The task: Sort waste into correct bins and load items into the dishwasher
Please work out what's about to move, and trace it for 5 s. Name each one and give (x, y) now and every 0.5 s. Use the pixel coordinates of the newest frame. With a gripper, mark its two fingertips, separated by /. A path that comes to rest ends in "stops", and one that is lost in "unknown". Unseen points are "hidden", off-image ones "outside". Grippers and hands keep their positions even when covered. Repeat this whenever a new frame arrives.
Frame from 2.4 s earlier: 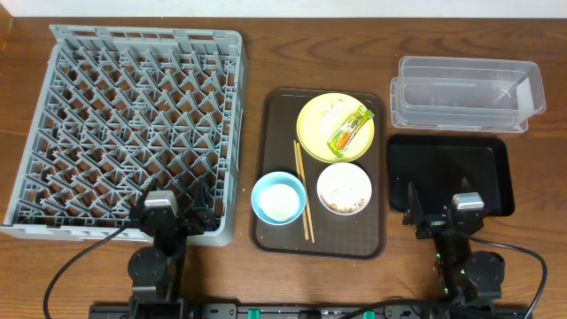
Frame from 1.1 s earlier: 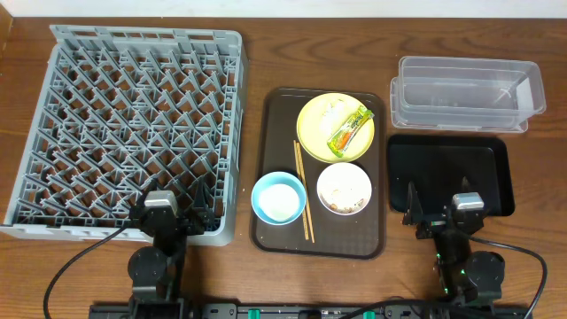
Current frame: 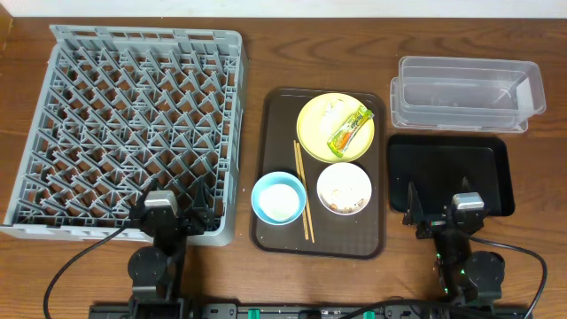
green and yellow snack wrapper: (350, 130) (350, 130) (350, 130) (350, 130) (350, 130) (350, 130) (350, 131) (361, 126) (435, 99) hidden (459, 111)
robot's left gripper: (156, 183)/(200, 180) (154, 187)/(199, 183) (152, 196)/(198, 191) stops
robot's right gripper: (412, 183)/(461, 180) (415, 182)/(461, 182) (410, 150)/(457, 151) (375, 109)/(415, 108) (333, 115)/(373, 118) (335, 123)/(364, 132) (343, 132)/(353, 136) (355, 119)/(355, 119) (460, 65)/(468, 73) (412, 69)/(432, 74) (321, 104)/(349, 98)

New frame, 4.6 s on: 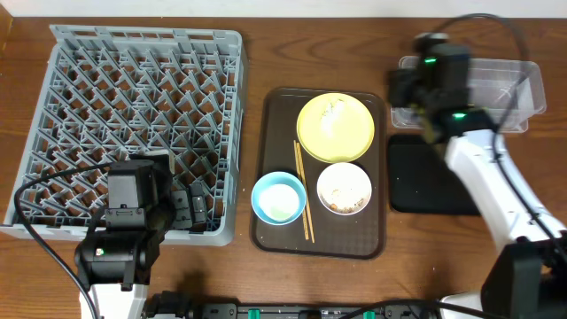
crumpled white tissue: (331, 115) hidden hidden hidden hidden (449, 93) stops
pinkish white bowl: (344, 188) (344, 188) (344, 188) (344, 188) (344, 188) (344, 188) (344, 188) (344, 188) (345, 188) (351, 183) (376, 166)
rice and food scraps: (344, 194) (344, 194) (344, 194) (344, 194) (344, 194) (344, 194) (344, 194) (344, 194) (345, 194) (351, 189) (377, 171)
robot's right gripper: (384, 74)/(407, 75) (318, 109)/(345, 103) (328, 119)/(339, 119) (365, 78)/(369, 79) (450, 61)/(475, 75) (401, 122)/(445, 126) (324, 183)/(350, 171) (314, 200)/(329, 193) (319, 201)/(324, 199) (326, 196)/(326, 196) (363, 152)/(363, 152)

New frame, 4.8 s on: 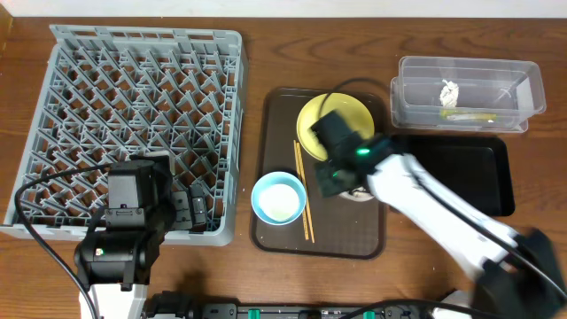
pinkish white bowl: (356, 175) (407, 152) (418, 152) (429, 153) (440, 153) (450, 148) (459, 142) (457, 142) (437, 149) (416, 155) (372, 118)
rice and food scraps: (356, 181) (408, 156) (417, 164) (426, 173) (435, 181) (440, 180) (445, 180) stops
robot's right gripper: (335, 174)/(335, 174) (386, 145)/(386, 145) (401, 150)/(401, 150) (418, 144)/(418, 144) (445, 144)/(445, 144) (470, 141)/(470, 141) (487, 131)/(487, 131) (474, 130)/(474, 130) (450, 129)/(450, 129) (420, 145)/(420, 145) (360, 117)/(360, 117)

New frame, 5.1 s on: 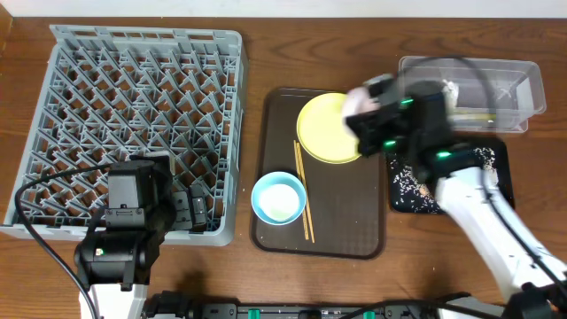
pinkish white bowl: (361, 108) (338, 124) stops
white cup: (279, 201) (279, 201) (279, 201) (279, 201) (279, 201) (279, 201) (295, 178) (314, 150) (317, 133) (312, 132) (311, 132)
robot's left gripper: (152, 199)/(198, 195) (152, 199)/(198, 195) (153, 199)/(199, 193) (179, 171)/(223, 168) (202, 184)/(246, 187) (156, 204)/(202, 192) (152, 206)/(197, 192) (165, 200)/(209, 186) (240, 145)/(265, 146) (278, 134)/(289, 143) (303, 129)/(312, 143)
robot's right gripper: (344, 120)/(344, 120) (325, 144)/(325, 144) (317, 152)/(333, 143) (371, 164)/(395, 159) (365, 164)/(389, 160) (301, 187)/(319, 177) (291, 198)/(296, 196) (313, 158)/(313, 158) (344, 125)/(344, 125) (324, 125)/(324, 125) (323, 127)/(323, 127)

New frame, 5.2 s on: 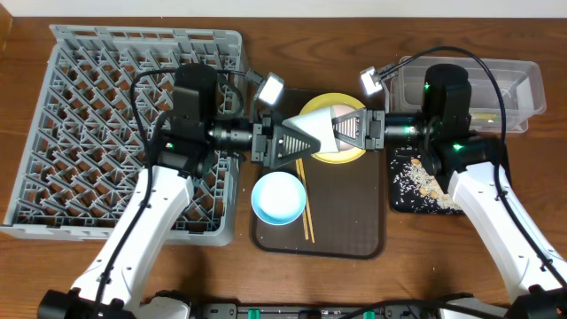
white cup: (311, 131) (312, 129) (313, 126) (313, 123) (309, 120) (305, 116) (293, 115) (245, 122) (154, 151) (152, 164) (155, 172)
robot's left gripper: (312, 131)/(320, 144) (313, 131)/(319, 140) (313, 128)/(320, 138) (314, 119)/(321, 130) (315, 119)/(321, 127) (314, 117)/(321, 127) (286, 109)/(297, 115) (219, 131)/(242, 124) (128, 166)/(159, 152) (130, 166)/(160, 152) (132, 174)/(162, 161)
robot's right gripper: (323, 126)/(323, 126) (323, 126)/(323, 126) (323, 126)/(323, 126) (323, 123)/(323, 123) (323, 124)/(323, 124) (322, 123)/(325, 123) (325, 122)/(329, 123) (342, 141)/(355, 144) (377, 146)/(399, 146) (380, 148)/(403, 147) (380, 149)/(404, 148)

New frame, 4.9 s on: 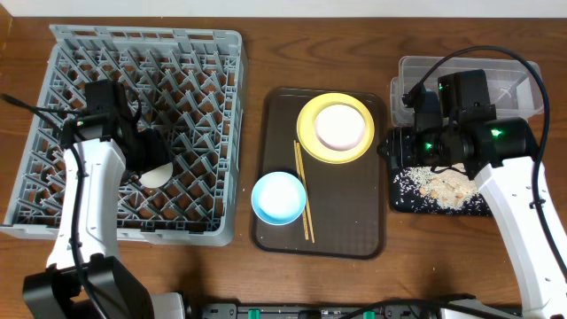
white cup: (155, 170) (153, 182) (153, 183) (152, 188) (151, 191) (149, 194) stops
robot's left gripper: (132, 171)/(162, 158) (131, 184)/(161, 170) (131, 183)/(161, 170) (131, 187)/(161, 174) (131, 195)/(167, 180) (135, 187)/(171, 169) (196, 165)/(240, 164) (262, 166)/(304, 183) (285, 196)/(312, 212) (287, 206)/(300, 213) (291, 212)/(304, 222)
robot's right gripper: (380, 148)/(404, 148) (380, 149)/(404, 149) (380, 151)/(404, 151) (380, 152)/(404, 151) (380, 152)/(404, 151) (380, 153)/(405, 152) (411, 154)/(446, 161) (416, 156)/(457, 166) stops

